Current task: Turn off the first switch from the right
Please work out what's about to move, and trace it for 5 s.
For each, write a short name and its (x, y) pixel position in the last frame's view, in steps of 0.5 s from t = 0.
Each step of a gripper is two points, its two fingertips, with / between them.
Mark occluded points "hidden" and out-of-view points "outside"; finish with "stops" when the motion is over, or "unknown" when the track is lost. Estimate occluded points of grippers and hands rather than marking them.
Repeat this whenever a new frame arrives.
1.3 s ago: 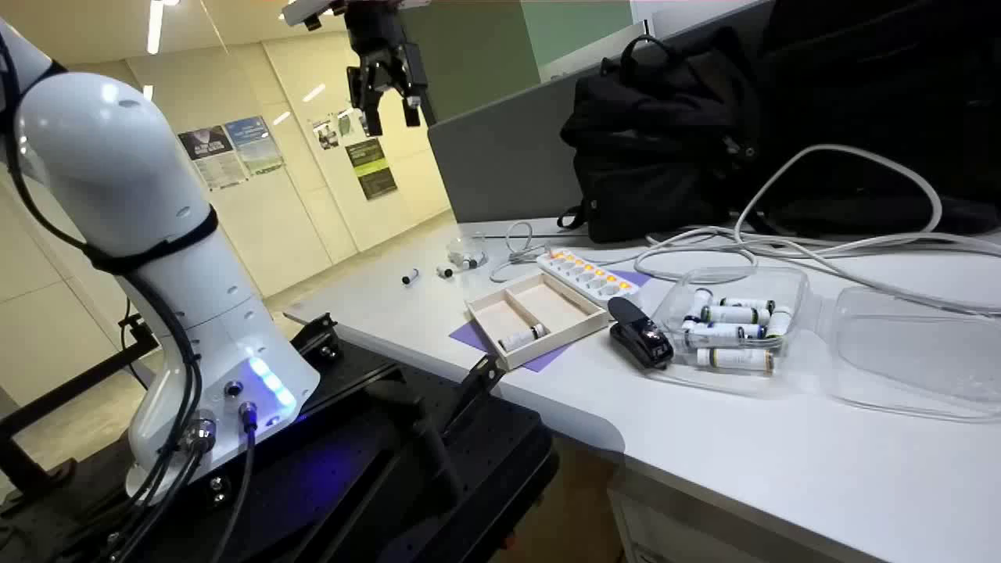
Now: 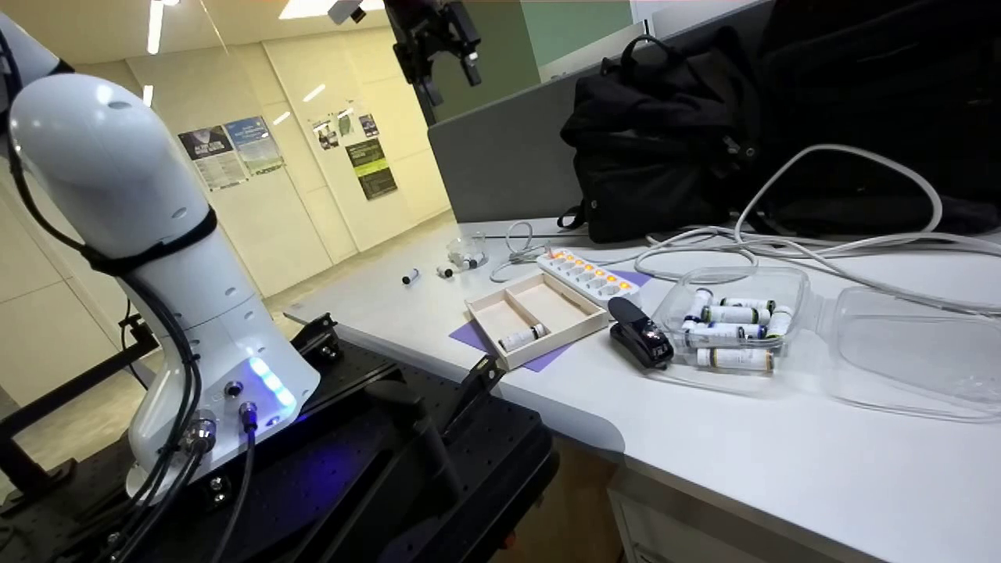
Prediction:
black two-finger gripper: (436, 103)/(475, 84) (497, 82)/(537, 72) (551, 66)/(592, 62) (555, 77)/(594, 73) (576, 185)/(602, 178) (598, 258)/(605, 256) (621, 278)/(627, 277) (625, 285)/(631, 283) (626, 288)/(633, 286) (621, 285)/(627, 284) (618, 285)/(624, 283)

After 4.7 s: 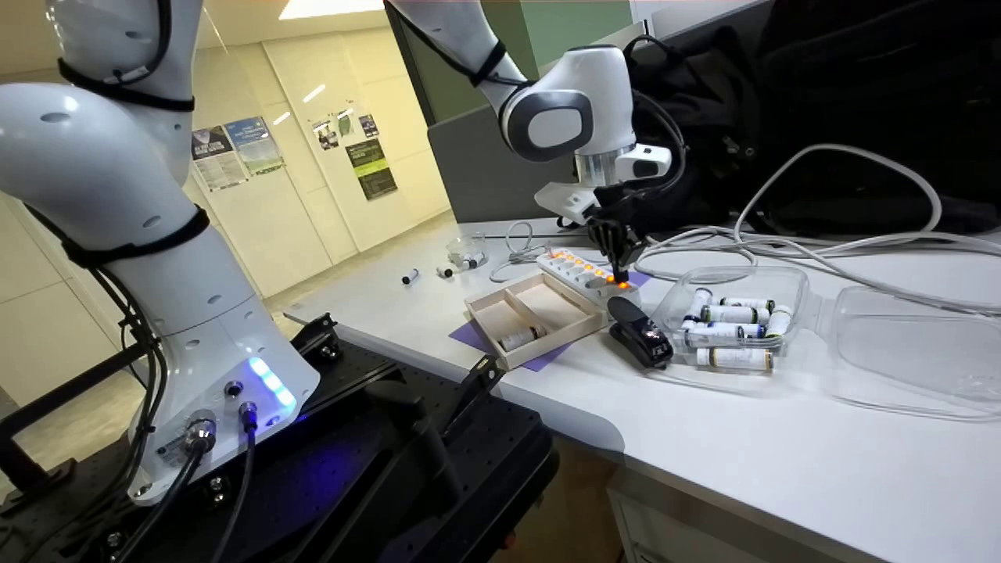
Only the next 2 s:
black two-finger gripper: (618, 283)/(624, 281) (618, 286)/(624, 284) (618, 286)/(624, 285) (612, 253)/(618, 252) (605, 221)/(612, 219)

